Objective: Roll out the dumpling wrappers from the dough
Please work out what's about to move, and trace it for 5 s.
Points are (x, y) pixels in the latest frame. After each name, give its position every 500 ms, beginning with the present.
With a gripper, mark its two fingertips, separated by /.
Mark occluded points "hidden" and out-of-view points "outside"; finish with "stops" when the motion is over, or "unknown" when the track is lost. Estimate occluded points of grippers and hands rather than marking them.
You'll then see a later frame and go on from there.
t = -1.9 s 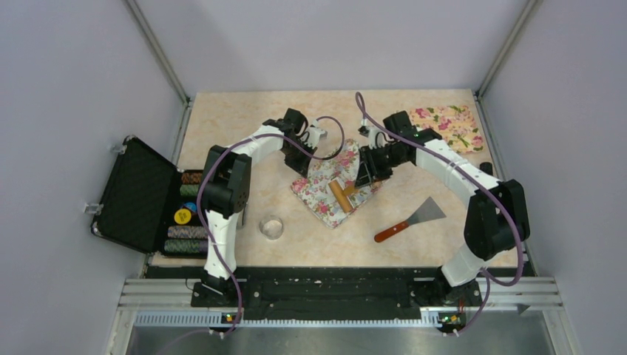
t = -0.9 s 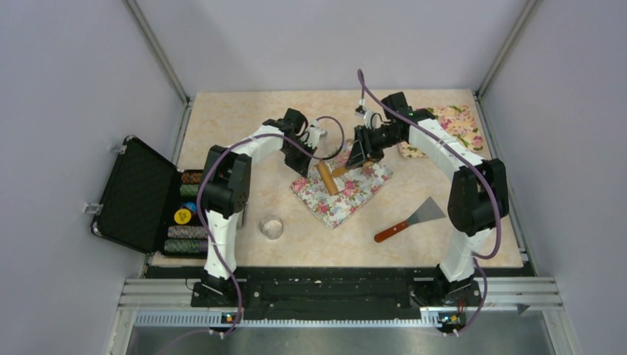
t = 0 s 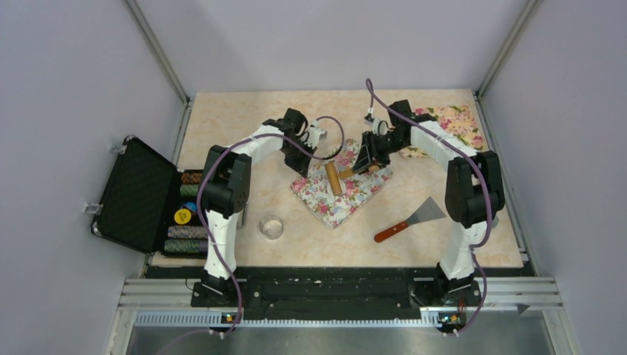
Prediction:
wooden dough roller: (342, 177) (344, 180) (346, 182) (350, 185) (346, 182) (346, 180) (350, 179) (345, 193) stops
robot's right gripper: (353, 171)/(358, 173) (356, 175)/(360, 176) (358, 179)/(363, 180) (361, 183)/(365, 182) (361, 161)/(365, 159) (357, 184)/(360, 177) (357, 178)/(359, 170) (352, 195)/(353, 187) (350, 201)/(351, 193) (350, 188)/(350, 179) (352, 194)/(350, 186)

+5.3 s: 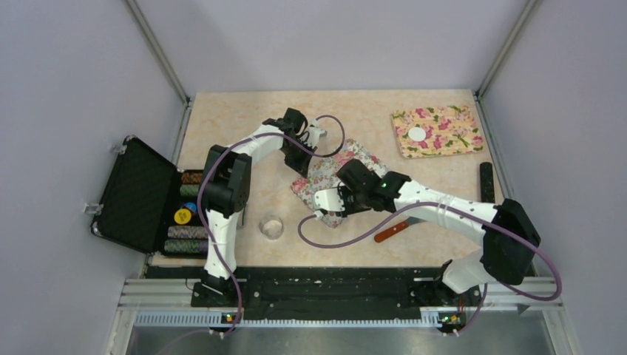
robot's right gripper: (353, 203)/(351, 194) (352, 198)/(351, 190) (346, 183)/(346, 175) (349, 200)/(348, 192) (352, 207)/(350, 199) (354, 212)/(352, 204) (353, 200)/(351, 192) (351, 198)/(348, 191) (347, 195)/(345, 187) (349, 201)/(347, 194) (351, 206)/(349, 198)

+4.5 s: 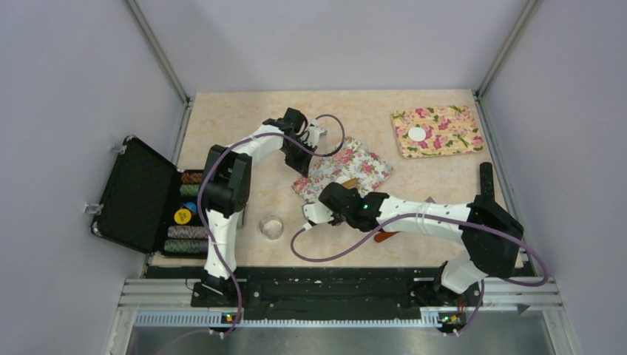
wooden dough roller: (349, 190) (350, 193) (351, 196) (348, 198) (347, 191) (345, 185) (347, 181) (347, 178) (346, 175) (344, 180) (344, 186)
robot's right gripper: (350, 202)/(348, 195) (351, 206)/(350, 199) (353, 210)/(351, 202) (354, 214)/(352, 206) (361, 197)/(360, 189) (357, 195)/(355, 187) (354, 190)/(352, 182) (352, 186)/(351, 178) (351, 183)/(350, 176) (353, 188)/(352, 180) (354, 194)/(353, 186)

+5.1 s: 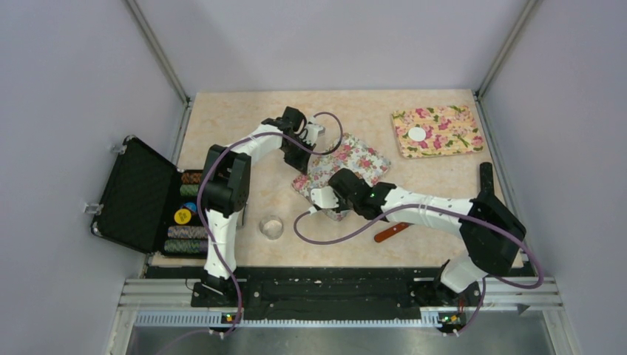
wooden dough roller: (344, 187) (344, 193) (345, 196) (346, 199) (347, 202) (348, 199) (347, 193) (344, 187) (343, 182) (343, 176) (348, 156)
robot's right gripper: (355, 195)/(354, 187) (358, 202)/(357, 194) (360, 207)/(358, 199) (361, 210)/(360, 202) (364, 215)/(361, 206) (364, 218)/(361, 209) (364, 208)/(363, 200) (357, 189)/(357, 181) (356, 178)/(357, 170) (353, 185)/(354, 177) (355, 160)/(361, 155)

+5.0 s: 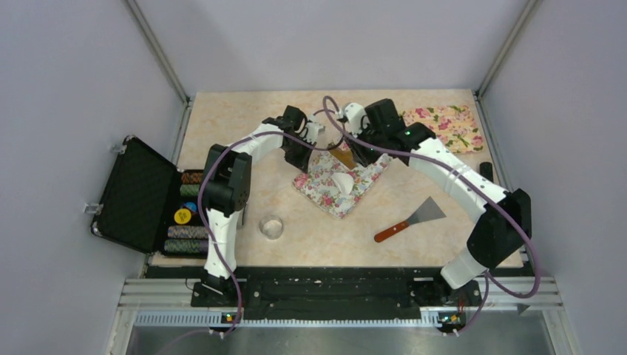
wooden dough roller: (348, 155) (351, 181) (352, 181) (348, 183) (341, 184) (340, 190) (340, 192) (339, 193) (343, 197) stops
robot's right gripper: (354, 159)/(360, 154) (365, 187)/(366, 179) (362, 181)/(360, 173) (358, 186)/(355, 179) (350, 185)/(347, 177) (353, 194)/(350, 187) (356, 197)/(353, 190) (348, 191)/(345, 184) (358, 202)/(355, 195) stops

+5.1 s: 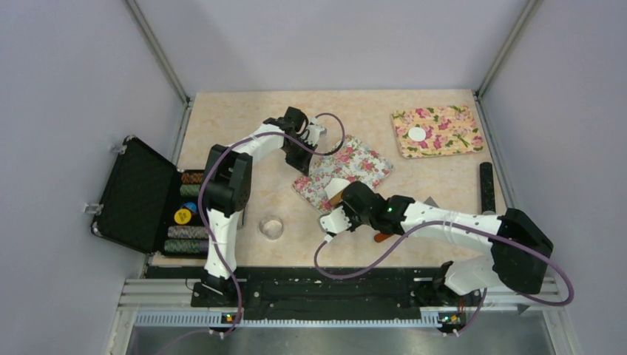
wooden dough roller: (343, 201) (347, 206) (340, 199) (334, 191) (333, 188) (338, 196) (339, 197) (334, 189) (333, 184) (337, 190) (341, 198)
robot's right gripper: (358, 204)/(355, 197) (362, 209)/(359, 201) (355, 202)/(352, 195) (346, 193)/(344, 186) (344, 191)/(341, 183) (353, 200)/(350, 192) (352, 200)/(349, 193) (345, 193)/(342, 186) (342, 189)/(340, 182) (350, 198)/(347, 191) (355, 204)/(352, 197)

